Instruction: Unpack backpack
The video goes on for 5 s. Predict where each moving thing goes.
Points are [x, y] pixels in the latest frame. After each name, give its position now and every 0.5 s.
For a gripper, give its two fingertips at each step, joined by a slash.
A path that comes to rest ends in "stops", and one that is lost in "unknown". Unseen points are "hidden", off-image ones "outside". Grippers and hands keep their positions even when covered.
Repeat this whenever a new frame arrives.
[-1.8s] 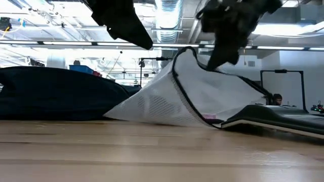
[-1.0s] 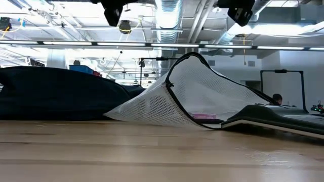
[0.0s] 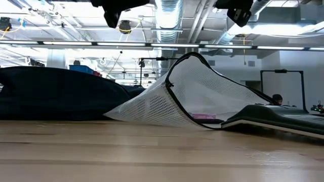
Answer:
left gripper: [148, 2]/[112, 28] [148, 5]/[112, 30] [148, 6]/[111, 31] [143, 16]/[107, 38] [139, 19]/[104, 41] [139, 19]/[104, 41] [134, 13]/[101, 39] [123, 11]/[92, 39] [118, 28]/[85, 47] [127, 40]/[89, 54] [126, 40]/[89, 55]
right gripper: [215, 7]/[241, 27] [218, 1]/[241, 24] [223, 0]/[240, 23] [242, 20]/[260, 33] [253, 26]/[268, 41] [238, 35]/[252, 52] [207, 59]/[222, 68] [191, 72]/[209, 72] [204, 53]/[227, 55] [228, 87]/[227, 67] [211, 106]/[214, 89]

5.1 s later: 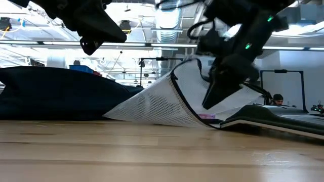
white mesh zipper pouch: [188, 98] [185, 101] [192, 102] [198, 100] [198, 100] [198, 100] [198, 100] [198, 100] [195, 99] [186, 99] [177, 101]
flat black and silver device: [281, 122] [280, 122] [287, 121] [289, 121] [289, 121] [289, 121] [289, 121] [289, 121] [288, 121] [281, 121] [268, 123]
black pen: [208, 121] [205, 121] [209, 113] [271, 75] [299, 63] [285, 87] hidden hidden hidden hidden hidden
left gripper: [126, 40]/[89, 55] [126, 40]/[89, 55] [126, 40]/[89, 55] [126, 40]/[90, 54] [127, 38]/[91, 53] [128, 35]/[92, 52] [129, 32]/[92, 51] [129, 38]/[92, 52] [128, 45]/[91, 56] stops
right gripper: [205, 109]/[211, 94] [203, 118]/[209, 112] [216, 113]/[222, 111] [294, 69]/[291, 66] [317, 57]/[313, 55] [282, 94]/[278, 92] [278, 96]/[275, 93] [260, 91]/[260, 80] [225, 108]/[223, 93] [208, 121]/[198, 113] [192, 121]/[187, 116]

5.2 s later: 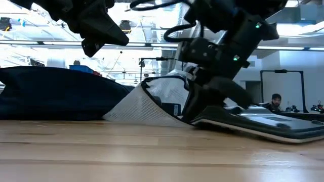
white mesh zipper pouch: [173, 102] [178, 97] [179, 96] [179, 96] [179, 96] [179, 96] [179, 96] [179, 96] [189, 99] [205, 102] [204, 100]
flat black and silver device: [263, 123] [264, 123] [264, 123] [264, 123] [264, 123] [264, 123] [264, 123] [264, 123] [273, 123] [289, 122] [295, 122]
flat silver foil packet: hidden [196, 99] [256, 59] [272, 72] [283, 108] [287, 111] [291, 113] [295, 115] [295, 115] hidden hidden
dark cylinder with silver rim: [165, 110] [168, 110] [168, 110] [168, 110] [168, 110] [168, 110] [168, 110] [168, 110] [177, 110] [191, 109] [191, 109]
left gripper: [128, 43]/[90, 57] [128, 43]/[91, 57] [128, 43]/[91, 57] [128, 43]/[91, 56] [129, 41]/[92, 56] [126, 59]/[98, 68] [123, 76]/[104, 81] [120, 93]/[110, 93] [140, 105]/[131, 105] [153, 115]/[147, 114] [153, 114]/[148, 114]
right gripper: [186, 122]/[182, 117] [203, 87]/[198, 84] [254, 28]/[247, 20] [259, 51]/[255, 48] [253, 92]/[250, 90] [245, 81]/[253, 82] [236, 70]/[257, 74] [228, 59]/[261, 65] [221, 83]/[239, 81] [219, 92]/[233, 86] [209, 92]/[249, 89]

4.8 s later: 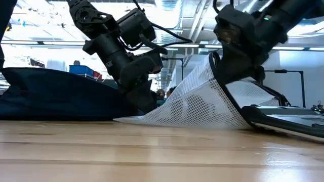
white mesh zipper pouch: [207, 101] [200, 99] [195, 100] [193, 102] [192, 103] [191, 103] [195, 104] [201, 105] [206, 106] stops
dark cylinder with silver rim: [191, 109] [191, 109] [191, 109] [191, 109] [191, 109] [191, 109] [199, 97] [213, 78] [226, 59] [220, 70] [209, 82]
left gripper: [153, 114]/[148, 114] [153, 114]/[148, 114] [155, 112]/[150, 113] [157, 111]/[151, 112] [157, 111]/[152, 112] [158, 112]/[152, 113] [159, 112]/[154, 112] [161, 111]/[155, 110] [163, 110]/[156, 109] [161, 96]/[126, 79] [156, 80]/[116, 71]
right gripper: [215, 87]/[259, 83] [201, 99]/[233, 98] [188, 106]/[211, 107] [182, 109]/[203, 110] [181, 111]/[200, 112] [184, 111]/[199, 111] [193, 99]/[208, 100] [206, 78]/[222, 80] [218, 57]/[236, 61] [211, 70]/[228, 73] [198, 86]/[214, 87]

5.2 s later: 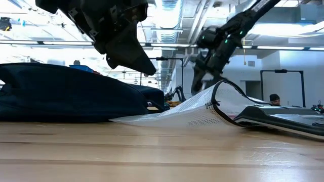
white mesh zipper pouch: [208, 109] [208, 109] [208, 110] [208, 110] [208, 110] [232, 114] [241, 115] [243, 113] [246, 110] [212, 107] [208, 110]
flat black and silver device: [291, 121] [291, 121] [291, 121] [291, 121] [291, 122] [313, 123] [322, 124] hidden hidden hidden hidden
dark cylinder with silver rim: [204, 87] [194, 95] [189, 99] [189, 99] [189, 99] [190, 99] [191, 99] [191, 99] [191, 99] hidden [191, 99]
black pen: [208, 122] [208, 122] [208, 122] [208, 122] [208, 122] [236, 126] [247, 128] [244, 128] [240, 129] [183, 121] [176, 120]
left gripper: [154, 74]/[112, 68] [152, 76]/[111, 69] [154, 78]/[113, 70] [157, 81]/[118, 72] [156, 84]/[119, 73] [153, 87]/[117, 74] [154, 87]/[117, 74] [155, 86]/[117, 74] [156, 85]/[118, 74] [150, 38]/[120, 52] [141, 68]/[127, 56]
right gripper: [193, 92]/[209, 92] [208, 70]/[220, 78] [261, 72]/[268, 73] [295, 90]/[301, 82] [273, 107]/[280, 100] [307, 116]/[303, 110] [323, 120]/[318, 113] [300, 111]/[300, 106] [271, 99]/[277, 96] [207, 77]/[241, 80] [198, 75]/[234, 79]

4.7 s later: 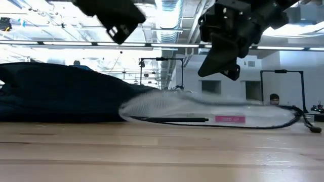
white mesh zipper pouch: [208, 110] [208, 111] [209, 106] [210, 106] [208, 106] [203, 107] [198, 107] [204, 106] [211, 105] stops
black pen: [176, 120] [177, 120] [183, 119] [185, 119] [186, 119] [186, 119] [182, 119] [189, 111] [224, 83] [264, 56] [252, 91]
left gripper: [144, 20]/[119, 44] [139, 101]/[133, 65] [151, 90]/[148, 89] [156, 90]/[152, 89] [158, 88]/[154, 88] [159, 88]/[155, 88] [158, 89]/[154, 88] [154, 91]/[150, 90] [151, 93]/[147, 92] [150, 93]/[145, 91] [146, 86]/[99, 69]
right gripper: [199, 76]/[235, 80] [197, 75]/[234, 78] [202, 72]/[233, 72] [206, 70]/[218, 57] [186, 100]/[195, 87] [177, 112]/[187, 102] [175, 116]/[183, 112] [180, 111]/[186, 108] [215, 84]/[220, 81] [255, 59]/[260, 55] [238, 93]/[244, 92]

